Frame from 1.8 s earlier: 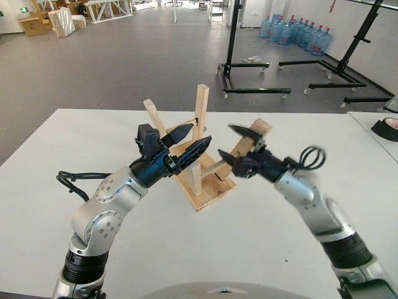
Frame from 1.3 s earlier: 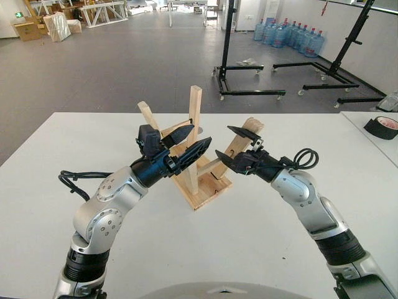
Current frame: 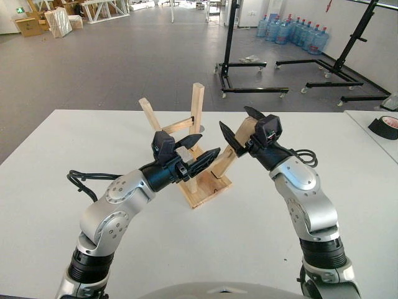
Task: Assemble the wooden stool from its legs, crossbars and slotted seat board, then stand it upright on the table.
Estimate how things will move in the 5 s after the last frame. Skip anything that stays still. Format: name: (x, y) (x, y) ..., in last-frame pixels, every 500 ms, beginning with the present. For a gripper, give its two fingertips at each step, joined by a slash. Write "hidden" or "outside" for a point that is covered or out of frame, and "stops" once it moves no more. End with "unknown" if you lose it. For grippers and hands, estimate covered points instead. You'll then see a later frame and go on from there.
wooden stool: (195, 154) (192, 154) (188, 153) (186, 152) (186, 152) (185, 153) (184, 154) (183, 154) (184, 155) (187, 155) (190, 156)
left gripper: (202, 135)/(220, 148) (201, 136)/(218, 150) (199, 137)/(215, 151) (198, 139)/(214, 153) (200, 141)/(215, 154) (199, 144)/(214, 157) (188, 142)/(202, 157) (174, 140)/(187, 155) (173, 142)/(185, 158) (191, 153)/(204, 169) (210, 163)/(223, 180)
right gripper: (244, 107)/(220, 121) (237, 111)/(216, 126) (231, 115)/(212, 131) (230, 111)/(212, 126) (266, 22)/(239, 36) (221, 75)/(201, 88) (213, 119)/(197, 134) (219, 151)/(207, 169) (228, 171)/(217, 191) (240, 175)/(229, 194) (252, 179)/(240, 197)

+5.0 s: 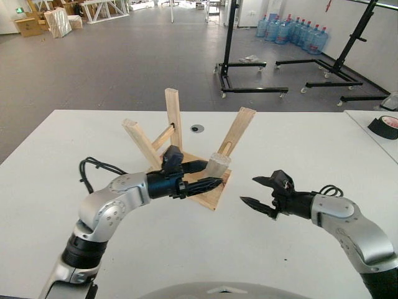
wooden stool: (190, 156) (191, 156) (196, 154) (203, 151) (203, 151) (203, 154) (200, 167) (194, 182) (188, 197) (185, 203) (185, 203)
left gripper: (210, 163)/(223, 180) (180, 149)/(192, 162) (160, 151)/(171, 163) (159, 164)/(169, 179) (164, 159)/(174, 174) (172, 168)/(177, 177) (167, 178)/(170, 187) (163, 182)/(165, 186) (160, 186)/(159, 185) (132, 196)/(138, 202) (130, 227)/(127, 263)
right gripper: (252, 179)/(240, 197) (234, 171)/(214, 180) (232, 162)/(208, 167) (244, 158)/(226, 168) (241, 158)/(228, 172) (236, 170)/(231, 178) (238, 183)/(233, 191) (239, 192)/(236, 194) (240, 202)/(239, 197) (249, 194)/(245, 197) (252, 220)/(251, 250)

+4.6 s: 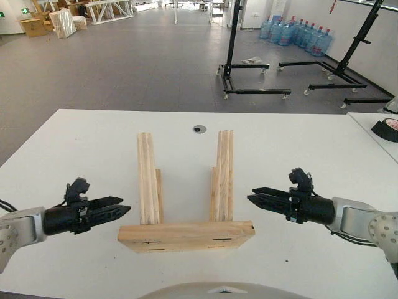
wooden stool: (185, 203) (185, 203) (187, 203) (192, 206) (200, 206) (204, 193) (204, 174) (203, 157) (200, 143) (197, 129) (198, 139)
left gripper: (123, 199)/(131, 207) (132, 234)/(126, 277) (144, 227)/(144, 267) (149, 239)/(148, 261) (156, 243)/(154, 257) (155, 222)/(154, 234) (147, 189)/(150, 198) (143, 163)/(146, 166) (145, 146)/(146, 142) (147, 130)/(145, 117) (150, 140)/(148, 128)
right gripper: (252, 190)/(247, 197) (252, 227)/(252, 263) (229, 225)/(226, 263) (232, 235)/(231, 256) (237, 238)/(237, 252) (242, 226)/(242, 239) (248, 207)/(246, 219) (252, 187)/(250, 193) (253, 164)/(254, 161) (255, 142)/(258, 129) (253, 142)/(257, 127)

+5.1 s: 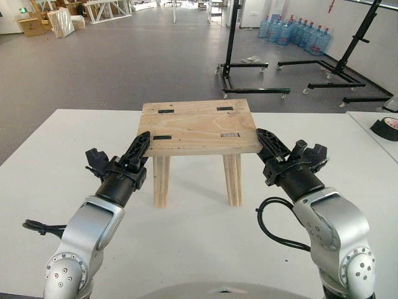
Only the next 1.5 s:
wooden stool: (198, 143) (203, 154) stops
left gripper: (151, 144)/(149, 131) (164, 153)/(164, 140) (121, 158)/(122, 142) (101, 127)/(125, 128)
right gripper: (253, 143)/(257, 128) (243, 157)/(244, 141) (278, 141)/(280, 126) (286, 122)/(266, 122)

